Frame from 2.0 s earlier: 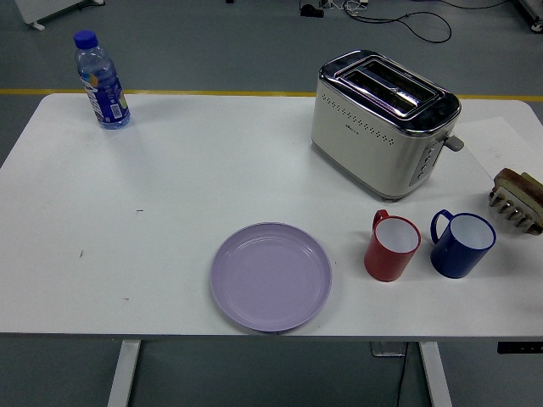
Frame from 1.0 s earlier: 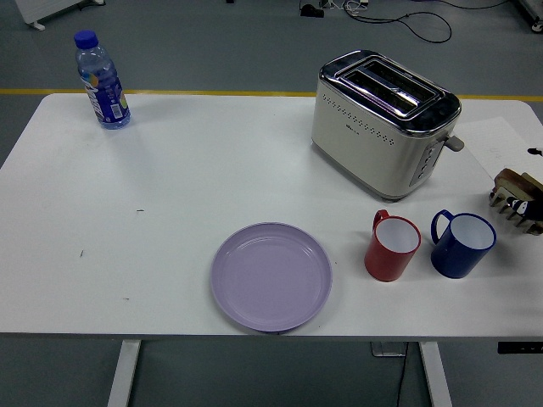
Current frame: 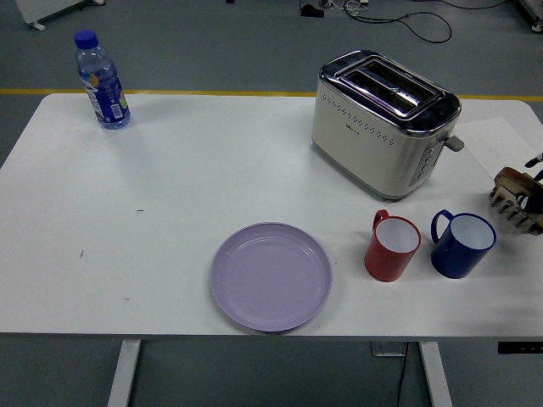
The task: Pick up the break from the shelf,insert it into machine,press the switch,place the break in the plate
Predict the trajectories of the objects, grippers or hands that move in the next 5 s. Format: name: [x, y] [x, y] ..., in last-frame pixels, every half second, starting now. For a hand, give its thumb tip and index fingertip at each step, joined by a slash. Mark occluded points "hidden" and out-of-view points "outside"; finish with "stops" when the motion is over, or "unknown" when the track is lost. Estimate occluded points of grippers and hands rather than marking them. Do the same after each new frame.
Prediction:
slice of bread: [521, 199] [522, 192] [533, 159] [541, 93] [518, 48] [465, 44] [422, 47] [397, 53] [402, 55] [402, 60] [401, 64]
right robot hand: [518, 195]/[526, 166] [525, 182]/[533, 161] outside outside [521, 10]/[526, 0] [479, 19]/[486, 8] [429, 23]/[440, 13] [401, 31]/[410, 20] [406, 34]/[415, 23] [407, 39]/[415, 27] [406, 43]/[414, 31]

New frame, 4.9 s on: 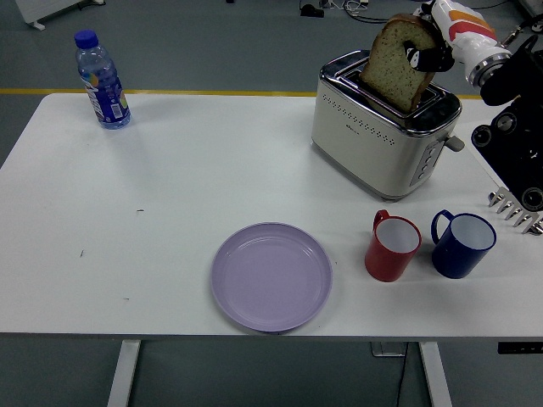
slice of bread: [401, 64] [402, 64] [395, 66] [393, 75] [381, 93] [372, 96] stops
right robot hand: [406, 43]/[414, 31] [406, 43]/[414, 31] [399, 46]/[406, 32] [396, 58]/[402, 41] [384, 74]/[384, 37] [406, 64]/[417, 10] [486, 37]/[494, 12] [506, 79]/[497, 66] [482, 116]/[472, 106] [468, 143]/[458, 135] [468, 151]/[457, 144]

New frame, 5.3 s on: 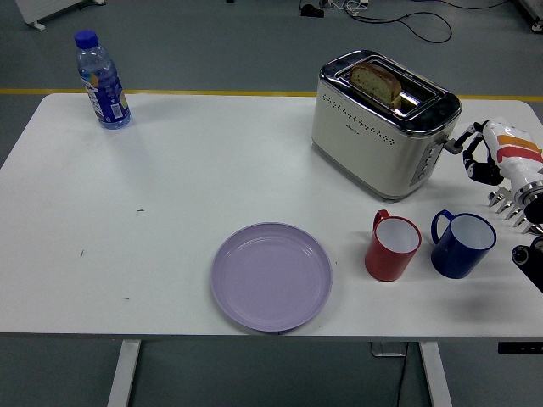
slice of bread: [372, 97] [370, 103] [368, 110] [370, 104] [372, 96] stops
gray toaster lever: [453, 147] [448, 153] [445, 160] [448, 155] [454, 145] [454, 145] [454, 145] [454, 145] hidden hidden hidden
right robot hand: [466, 153]/[455, 145] [460, 159]/[449, 153] [456, 165]/[445, 159] [462, 159]/[450, 153] [513, 102]/[506, 91] [475, 65]/[487, 31] [414, 61]/[433, 15] [369, 78]/[380, 24] [359, 86]/[369, 42] [360, 91]/[370, 55] [363, 90]/[371, 58]

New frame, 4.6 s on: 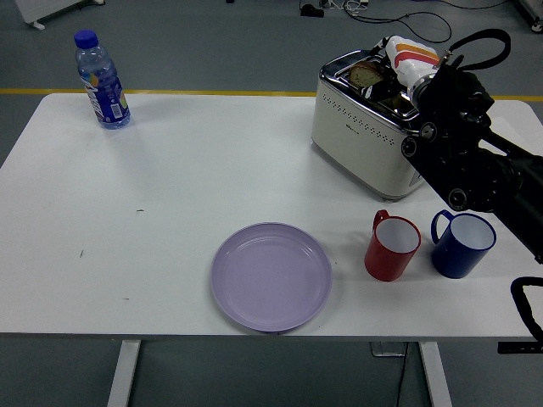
slice of bread: [372, 96] [372, 96] [374, 95] [377, 93] [390, 78] [410, 23] [395, 2] [322, 75] [274, 194] [252, 259] [250, 266]
right robot hand: [362, 90]/[370, 56] [363, 90]/[372, 58] [369, 83]/[375, 60] [376, 78]/[380, 61] [391, 54]/[394, 39] [409, 9]/[414, 7] [404, 0]/[409, 0] [329, 50]/[333, 36] [277, 161]/[278, 144] [254, 225]/[255, 210] [255, 233]/[256, 219]

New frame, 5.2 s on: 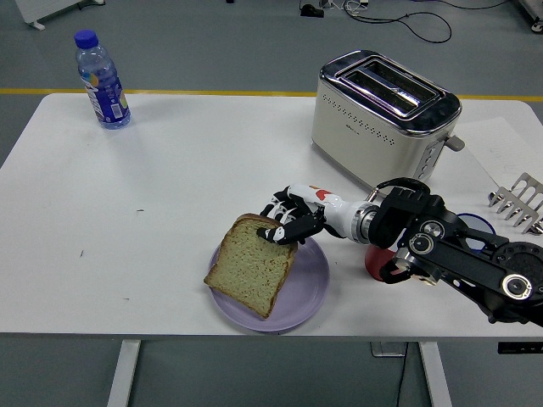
slice of bread: [253, 265] [258, 265] [259, 268] [266, 267] stops
right robot hand: [258, 231]/[259, 218] [261, 231]/[261, 218] [260, 237]/[256, 220] [260, 237]/[248, 220] [253, 228]/[239, 198] [237, 170]/[225, 131] [390, 0]/[399, 0] outside outside outside outside

